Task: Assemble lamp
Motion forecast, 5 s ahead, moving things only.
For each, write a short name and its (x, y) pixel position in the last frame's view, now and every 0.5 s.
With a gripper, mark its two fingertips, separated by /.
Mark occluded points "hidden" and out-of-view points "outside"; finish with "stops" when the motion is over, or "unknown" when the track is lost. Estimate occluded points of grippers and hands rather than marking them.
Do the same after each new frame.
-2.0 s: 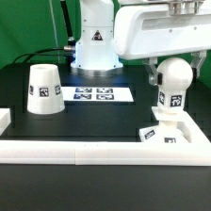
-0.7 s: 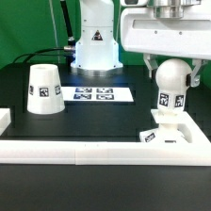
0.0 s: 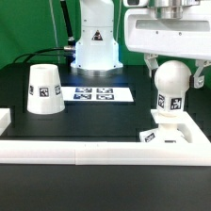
gripper: (160, 79)/(192, 85) (155, 81)/(196, 84) (153, 85)/(195, 84) (154, 87)/(191, 82) (159, 89)/(187, 82) (164, 91)/(185, 82) (165, 90)/(184, 83) (159, 89)/(190, 85) (154, 87)/(190, 87) (155, 86)/(188, 90) (159, 85)/(186, 91)

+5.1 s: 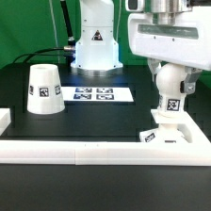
gripper: (161, 84)/(185, 91) (166, 84)/(184, 92) (161, 84)/(190, 92) (156, 86)/(196, 89) (157, 87)/(200, 86) (154, 91)/(193, 85) (157, 93)/(186, 84) (160, 93)/(180, 84) (162, 92)/(179, 85) (156, 91)/(184, 86) (152, 89)/(188, 88)

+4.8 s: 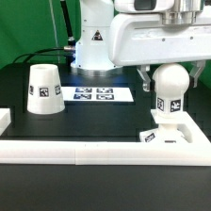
gripper: (153, 90)/(186, 87) (153, 87)/(188, 89) (156, 85)/(187, 91) (165, 83)/(187, 92) (165, 83)/(190, 93) (157, 85)/(196, 91) (152, 88)/(195, 87) (155, 91)/(190, 85) (159, 92)/(185, 84) (162, 93)/(180, 84) (162, 92)/(180, 84)

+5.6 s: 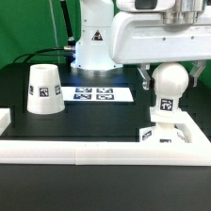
white lamp bulb: (169, 89) (167, 87) (166, 87) stops
gripper: (153, 88)/(186, 86) (149, 85)/(185, 87) (144, 80)/(187, 83) (137, 59)/(180, 60) (132, 46)/(176, 46) (120, 51)/(161, 52) (72, 58)/(111, 59) (69, 59)/(108, 60) (69, 59)/(104, 60) (59, 63)/(91, 64) (57, 65)/(89, 65)

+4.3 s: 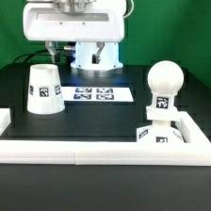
white lamp shade: (45, 90) (45, 90) (45, 90) (45, 90) (45, 90) (46, 88) (49, 86) (51, 85) (66, 67) (76, 60) (87, 54)
gripper: (60, 62)/(92, 63) (59, 63)/(91, 64) (54, 66)/(85, 67) (49, 69)/(79, 69) (47, 75)/(77, 75) (56, 75)/(69, 75) (62, 75)/(63, 75) (64, 72)/(66, 72) (79, 54)/(81, 54) (102, 36)/(104, 36) (110, 36)/(112, 36)

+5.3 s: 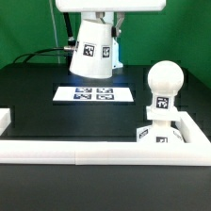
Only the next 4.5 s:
white lamp shade: (93, 50) (113, 40) (128, 30) (143, 20) (154, 34) (165, 47) (169, 63) (169, 72) (168, 78) (168, 88)
gripper: (110, 36)/(112, 36) (130, 24)/(133, 24) (159, 6)/(162, 6) (163, 3)/(166, 3) (184, 11)/(186, 11) (192, 30)/(195, 29) (191, 45)/(194, 45) (191, 56)/(194, 56) (189, 57)/(192, 57) (172, 55)/(208, 55)

